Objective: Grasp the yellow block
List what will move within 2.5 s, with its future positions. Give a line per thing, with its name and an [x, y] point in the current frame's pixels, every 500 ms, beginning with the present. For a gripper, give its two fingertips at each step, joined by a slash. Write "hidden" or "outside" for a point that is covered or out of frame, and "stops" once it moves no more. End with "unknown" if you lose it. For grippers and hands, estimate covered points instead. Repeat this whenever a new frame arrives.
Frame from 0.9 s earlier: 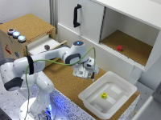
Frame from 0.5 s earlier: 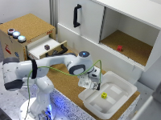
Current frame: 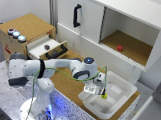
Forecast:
gripper: [101, 88]/[91, 86] [105, 91]/[95, 88] [107, 94]/[98, 91] [109, 94]/[100, 91] [113, 96]/[104, 92] [109, 94]/[104, 92]

